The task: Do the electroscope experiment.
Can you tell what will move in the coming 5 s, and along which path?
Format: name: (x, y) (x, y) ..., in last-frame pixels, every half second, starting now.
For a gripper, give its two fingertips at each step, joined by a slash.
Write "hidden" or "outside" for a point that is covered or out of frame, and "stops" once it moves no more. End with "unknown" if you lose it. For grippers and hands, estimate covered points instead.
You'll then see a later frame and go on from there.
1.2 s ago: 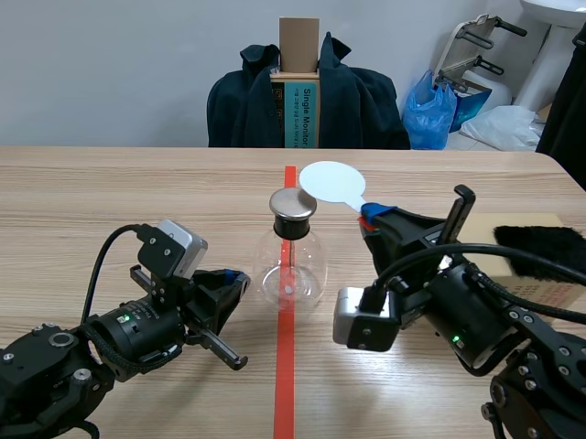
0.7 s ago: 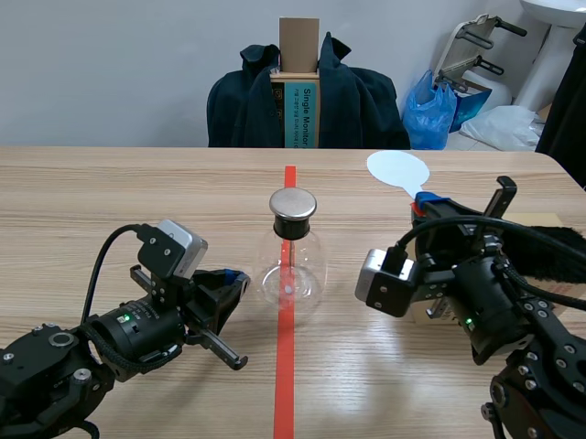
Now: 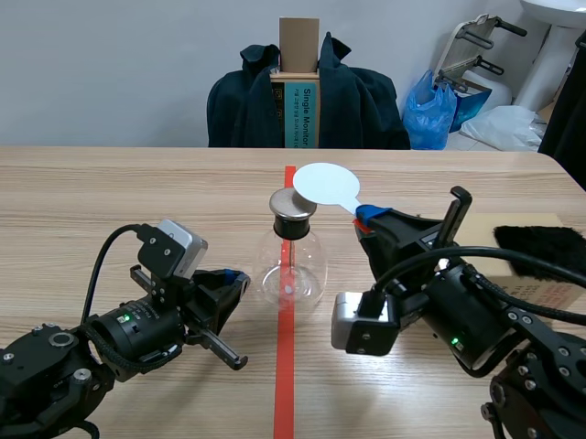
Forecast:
white round paddle with red-taped handle: (332, 192) (317, 198) (302, 205) (354, 190) (416, 184) (439, 210) (463, 236) (482, 257) stops
robot's left gripper: (241, 277)/(241, 277) (241, 277)/(241, 277) (241, 277)/(241, 277) (241, 277)/(241, 277) (233, 275)/(233, 275) (171, 261)/(171, 261) (137, 280)/(137, 280) (111, 243)/(179, 327) stops
robot's right gripper: (358, 219)/(358, 218) (334, 232)/(335, 231) (335, 232)/(335, 231) (385, 209)/(385, 208) (431, 213)/(432, 212) (483, 257)/(484, 256) (488, 280)/(488, 279) (496, 282)/(496, 281) (489, 301)/(510, 262) (494, 338)/(543, 270) (523, 417)/outside

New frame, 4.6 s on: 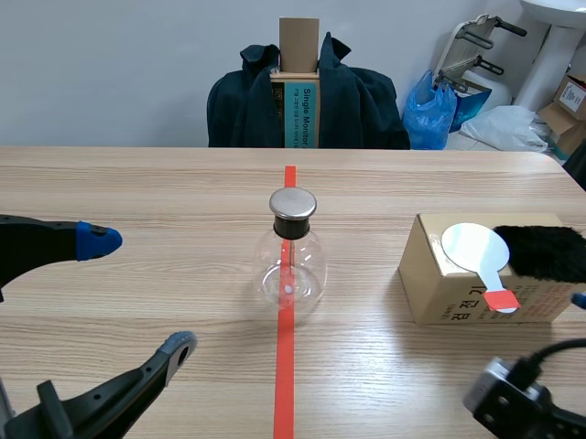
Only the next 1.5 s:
robot's right gripper: (517, 371)/(573, 303) (521, 382)/outside (529, 237)/outside (432, 243)/(533, 185)

